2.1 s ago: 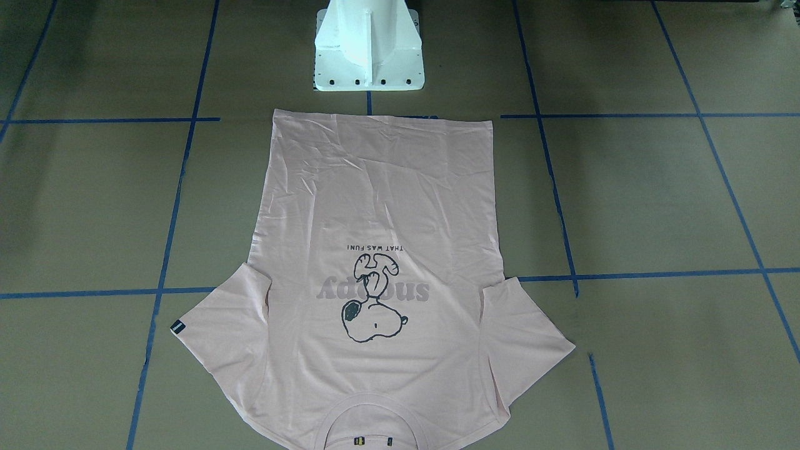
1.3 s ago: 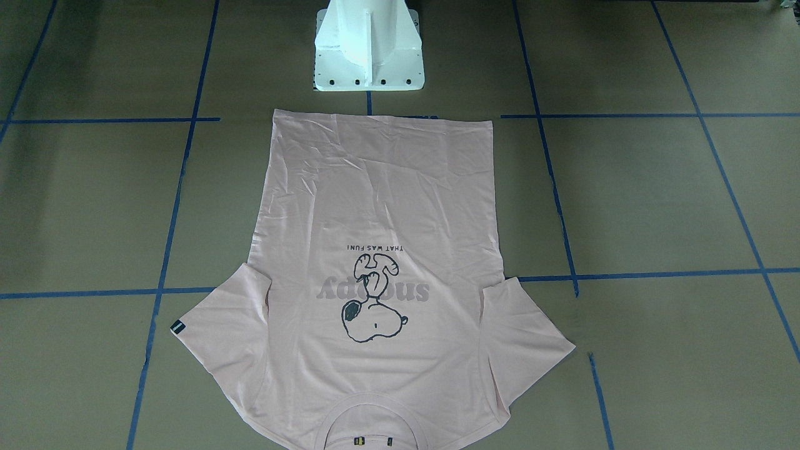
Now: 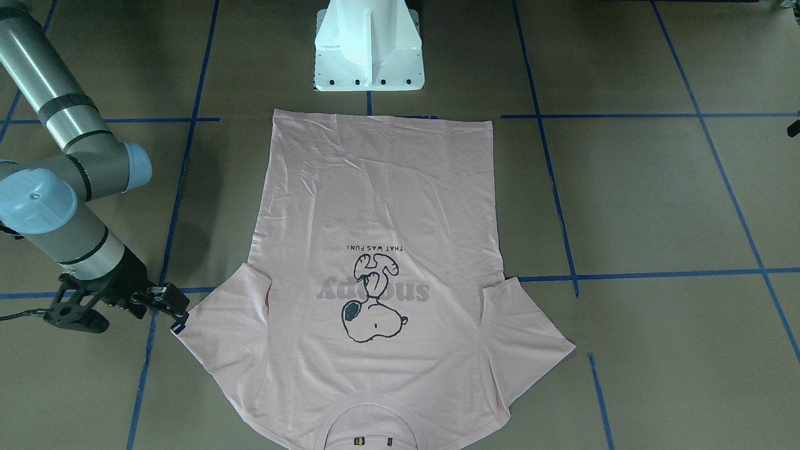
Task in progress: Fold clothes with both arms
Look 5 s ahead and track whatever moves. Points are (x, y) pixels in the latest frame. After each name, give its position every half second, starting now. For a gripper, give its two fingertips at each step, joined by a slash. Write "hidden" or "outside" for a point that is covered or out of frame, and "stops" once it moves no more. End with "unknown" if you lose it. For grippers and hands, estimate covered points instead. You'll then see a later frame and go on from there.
robot's left gripper: outside/(794, 137) outside/(789, 136) outside/(786, 134) outside/(783, 133) outside/(783, 133) outside/(782, 131) outside/(775, 133) (742, 187)/(693, 172) (653, 268)/(601, 262) (625, 335)/(575, 328) (608, 353)/(564, 347)
robot's right gripper: (182, 321)/(142, 316) (199, 332)/(164, 327) (198, 335)/(176, 333) (194, 332)/(193, 331) (235, 334)/(234, 334) (280, 333)/(279, 333) (310, 333)/(281, 332) (295, 315)/(247, 316) (192, 254)/(146, 257) (137, 173)/(96, 181) (132, 164)/(92, 173)

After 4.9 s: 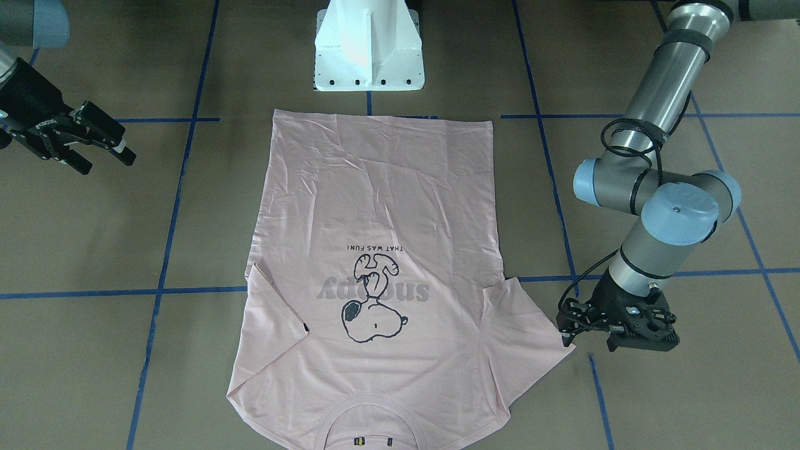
robot's left gripper: (612, 351)/(566, 345) (592, 354)/(562, 350) (578, 356)/(560, 353) (555, 350)/(554, 350) (509, 331)/(508, 331) (466, 351)/(466, 351) (460, 360)/(455, 359) (478, 312)/(439, 304) (486, 245)/(450, 236) (498, 225)/(464, 216) (500, 223)/(466, 213)
robot's right gripper: (133, 163)/(92, 172) (132, 167)/(92, 175) (133, 167)/(92, 175) (136, 170)/(95, 178) (143, 181)/(102, 188) (147, 192)/(106, 199) (150, 197)/(108, 203) (177, 199)/(135, 204) (246, 183)/(208, 183) (288, 152)/(255, 148) (303, 126)/(275, 119)

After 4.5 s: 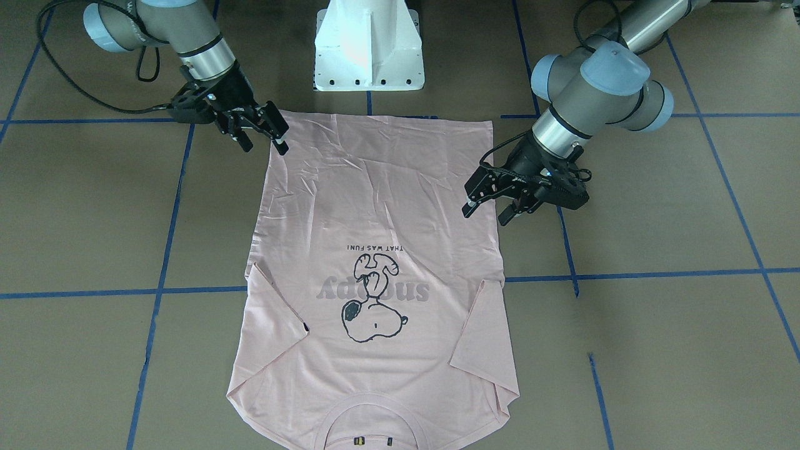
robot's left gripper: (498, 225)/(464, 216) (500, 223)/(466, 213) (501, 224)/(467, 214) (502, 223)/(467, 214) (502, 224)/(468, 214) (502, 223)/(468, 214) (502, 223)/(468, 214) (501, 222)/(467, 214) (507, 183)/(476, 177) (509, 142)/(483, 144) (503, 132)/(479, 136)
robot's right gripper: (287, 153)/(254, 150) (303, 127)/(274, 120) (303, 115)/(277, 104) (297, 114)/(273, 102) (294, 116)/(273, 105) (288, 117)/(276, 110) (284, 116)/(277, 112) (283, 114)/(283, 114) (289, 104)/(289, 104) stops

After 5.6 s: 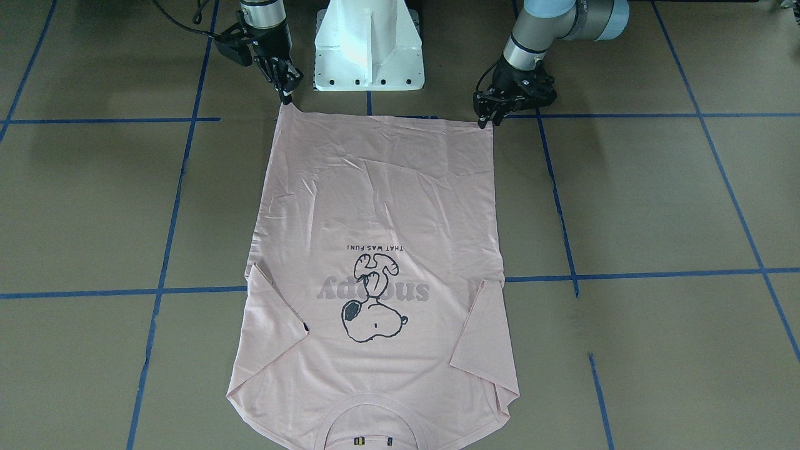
pink Snoopy T-shirt: (376, 292) (376, 292) (376, 292) (376, 275) (376, 255) (379, 268) (381, 281) (382, 291) stops
robot's left gripper: (495, 129)/(480, 132) (491, 129)/(481, 130) (483, 126)/(482, 126) (465, 99)/(464, 99) (449, 54)/(448, 55) (459, 69)/(458, 69) (482, 162)/(482, 162) (520, 224)/(519, 224) (522, 267)/(522, 267) (522, 301)/(522, 302) (527, 307)/(526, 307)
robot's right gripper: (288, 104)/(288, 104) (288, 104)/(288, 104) (288, 104)/(288, 104) (274, 102)/(274, 102) (246, 82)/(246, 82) (251, 111)/(251, 110) (247, 210)/(247, 210) (235, 296)/(235, 295) (262, 349)/(262, 349) (260, 361)/(260, 360) (260, 366)/(260, 366)

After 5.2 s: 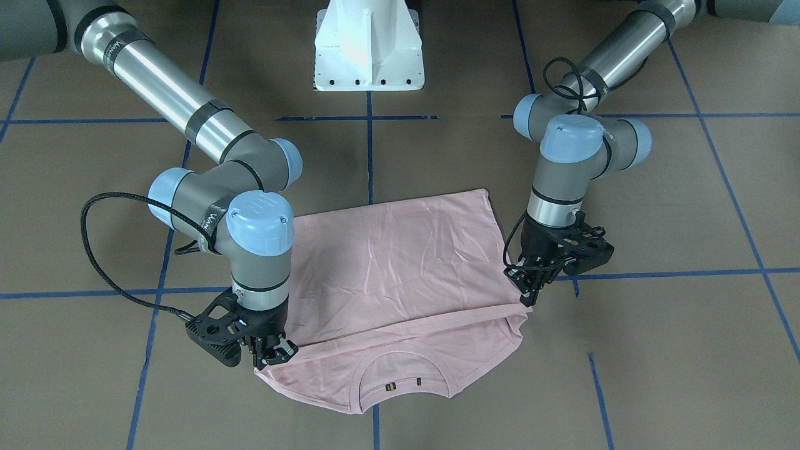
pink Snoopy T-shirt: (382, 295) (382, 295) (382, 295) (382, 295) (382, 295) (382, 295) (379, 290) (358, 256) (327, 201) (313, 177) (311, 173)
robot's left gripper: (528, 307)/(526, 308) (529, 305)/(519, 308) (514, 292)/(503, 295) (509, 286)/(497, 289) (508, 286)/(496, 289) (507, 286)/(494, 289) (506, 286)/(493, 289) (502, 284)/(490, 287) (486, 267)/(474, 269) (452, 229)/(439, 231) (440, 176)/(423, 180)
robot's right gripper: (263, 367)/(261, 365) (288, 359)/(270, 348) (294, 293)/(263, 277) (281, 245)/(251, 230) (270, 242)/(242, 227) (263, 240)/(246, 230) (255, 225)/(252, 224) (256, 166)/(255, 166) (267, 75)/(266, 75) (275, 46)/(262, 44) (278, 74)/(246, 68)

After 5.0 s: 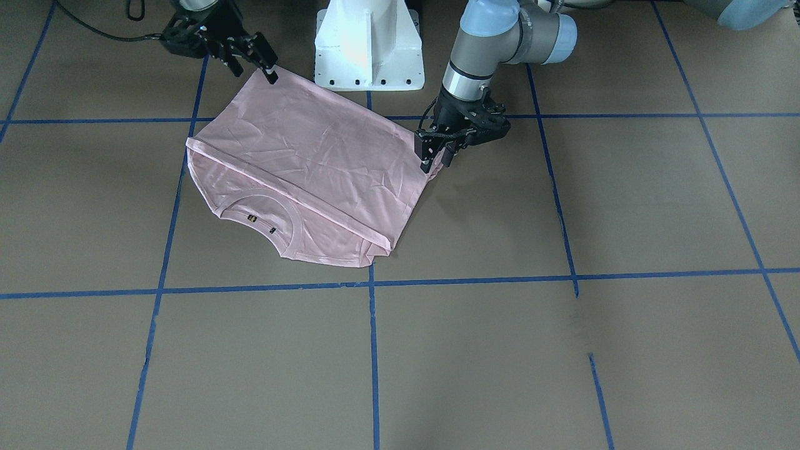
pink Snoopy T-shirt: (311, 172) (311, 172) (311, 172) (311, 172) (312, 172) (314, 172) (320, 176) (361, 208) (399, 247) (424, 276) (424, 276)
robot's left gripper: (441, 173)/(423, 177) (447, 156)/(427, 162) (446, 152)/(426, 158) (450, 150)/(430, 156) (450, 150)/(434, 155) (440, 151)/(440, 152) (449, 158)/(449, 158) (490, 217)/(490, 217) (509, 344)/(509, 344) (527, 372)/(516, 377) (525, 323)/(511, 327)
robot's right gripper: (276, 80)/(243, 73) (257, 128)/(224, 122) (263, 130)/(230, 125) (263, 131)/(230, 126) (263, 133)/(230, 127) (263, 136)/(230, 130) (263, 136)/(231, 130) (263, 134)/(230, 128) (271, 130)/(238, 125) (315, 132)/(282, 129) (369, 150)/(341, 140)

